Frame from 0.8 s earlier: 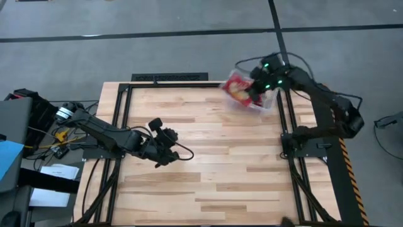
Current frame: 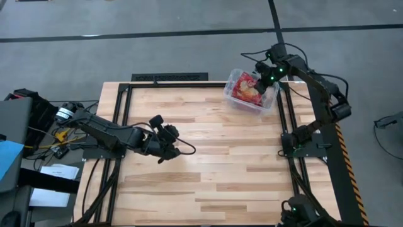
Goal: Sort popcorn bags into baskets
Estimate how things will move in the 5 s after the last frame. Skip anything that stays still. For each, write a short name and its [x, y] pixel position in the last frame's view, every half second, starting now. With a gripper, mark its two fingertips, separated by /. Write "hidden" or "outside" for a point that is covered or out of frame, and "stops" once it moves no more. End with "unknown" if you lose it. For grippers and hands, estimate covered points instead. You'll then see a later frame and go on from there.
robot's left gripper: [179, 130]/[179, 130] [178, 130]/[178, 130] [186, 123]/[186, 123] [173, 113]/[173, 113] [166, 116]/[166, 116] [167, 112]/[167, 112] [163, 116]/[163, 116] [162, 123]/[162, 123] [164, 128]/[164, 128] [162, 130]/[162, 130] [157, 122]/[157, 122]
robot's right gripper: [253, 88]/[254, 86] [253, 79]/[257, 74] [249, 79]/[250, 75] [259, 97]/[259, 93] [249, 110]/[249, 108] [261, 120]/[258, 116] [266, 125]/[265, 120] [252, 130]/[252, 125] stops

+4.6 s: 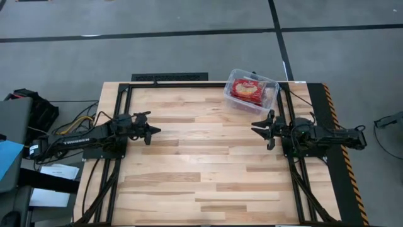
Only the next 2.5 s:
robot's left gripper: [161, 130]/[161, 130] [157, 121]/[157, 121] stops

